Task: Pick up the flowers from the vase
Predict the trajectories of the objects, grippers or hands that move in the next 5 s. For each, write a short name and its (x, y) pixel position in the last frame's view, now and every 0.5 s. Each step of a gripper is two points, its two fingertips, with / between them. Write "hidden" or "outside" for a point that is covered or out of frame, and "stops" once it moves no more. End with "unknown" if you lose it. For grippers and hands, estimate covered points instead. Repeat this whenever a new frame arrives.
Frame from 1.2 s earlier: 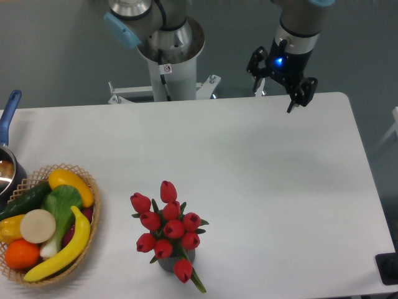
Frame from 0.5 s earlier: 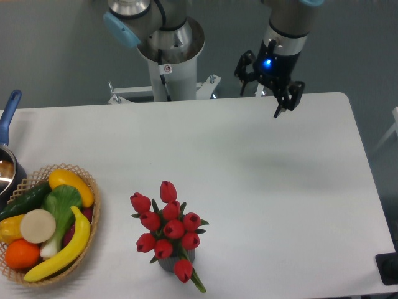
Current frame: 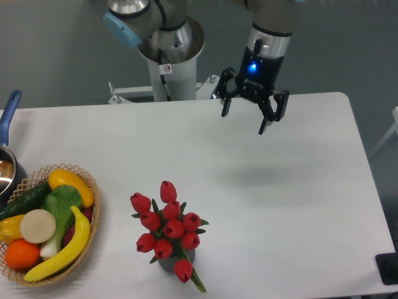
red tulip bouquet: (169, 230) (169, 230) (169, 230) (169, 230) (169, 231) (169, 234) (165, 231) (158, 220) (156, 210) (159, 201) (173, 188)
gripper: (256, 131)/(222, 115) (245, 144)/(208, 128) (217, 173)/(183, 151) (217, 206)/(184, 180) (207, 233)/(176, 205) (199, 248)/(167, 218) (181, 243)/(167, 229) (168, 218)/(162, 212) (168, 210)/(162, 204) (170, 201)/(163, 195) (180, 191)/(173, 184)

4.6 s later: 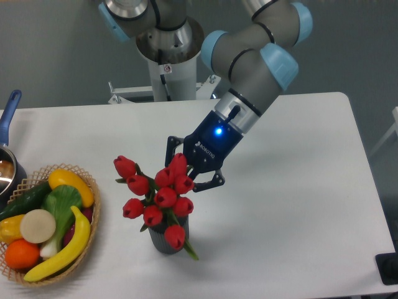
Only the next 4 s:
red tulip bouquet: (160, 199) (177, 185) (195, 174) (212, 165) (231, 159) (264, 142) (270, 141) (265, 131) (261, 116)
gripper: (170, 199)/(163, 193) (184, 189)/(177, 182) (196, 182)/(187, 175) (214, 172)/(204, 165) (229, 169)/(218, 161) (266, 151)/(255, 145) (277, 144)/(269, 142) (273, 127)/(267, 126) (275, 105)/(269, 103)

